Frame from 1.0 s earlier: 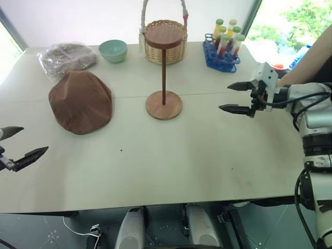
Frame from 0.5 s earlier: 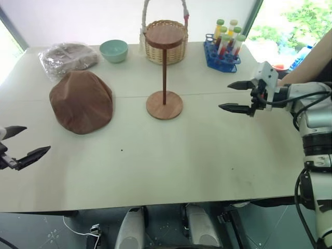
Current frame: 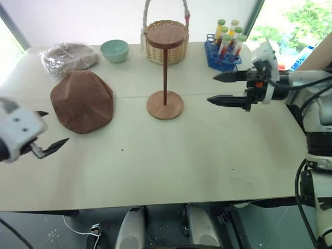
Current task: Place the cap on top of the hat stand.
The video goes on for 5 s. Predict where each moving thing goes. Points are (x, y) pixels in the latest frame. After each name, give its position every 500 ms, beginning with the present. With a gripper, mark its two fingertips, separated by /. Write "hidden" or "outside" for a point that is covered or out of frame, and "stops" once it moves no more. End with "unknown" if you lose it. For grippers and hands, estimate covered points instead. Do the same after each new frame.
brown flat cap: (81, 102) (84, 101) (84, 99) (85, 96) (87, 92) (78, 57) hidden (167, 34) (170, 52) (165, 52) (164, 52)
left gripper: (49, 113)/(69, 138) (73, 112)/(80, 133) (88, 109)/(87, 126) (86, 102)/(85, 114) (83, 104)/(83, 107) (67, 62)/(68, 65) outside (138, 36)/(137, 40) (136, 46)/(146, 78) (104, 93)/(116, 117) (93, 76)/(95, 97)
right gripper: (213, 78)/(206, 100) (202, 93)/(198, 117) (208, 93)/(199, 114) (212, 87)/(201, 106) (214, 83)/(201, 101) (239, 62)/(225, 80) (248, 51)/(235, 70) (248, 49)/(234, 66) (238, 56)/(223, 75) (218, 75)/(203, 104) (179, 60)/(162, 93)

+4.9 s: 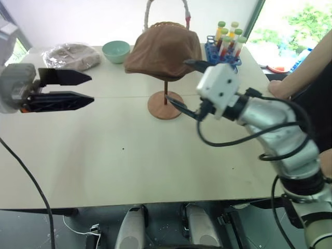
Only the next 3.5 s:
brown flat cap: (165, 52) (163, 52) (164, 52) (161, 47) (158, 49) (160, 53) (163, 56) (162, 57)
left gripper: (92, 78)/(94, 99) (95, 68)/(98, 88) (95, 63)/(99, 83) (91, 57)/(95, 76) (86, 49)/(92, 66) (83, 50)/(90, 67) (80, 53)/(88, 71) (75, 55)/(84, 74)
right gripper: (183, 62)/(164, 95) (166, 55)/(155, 85) (158, 62)/(156, 74) (165, 43)/(164, 54) (167, 52)/(169, 64) (196, 51)/(193, 70) (232, 45)/(222, 73) (246, 51)/(238, 77)

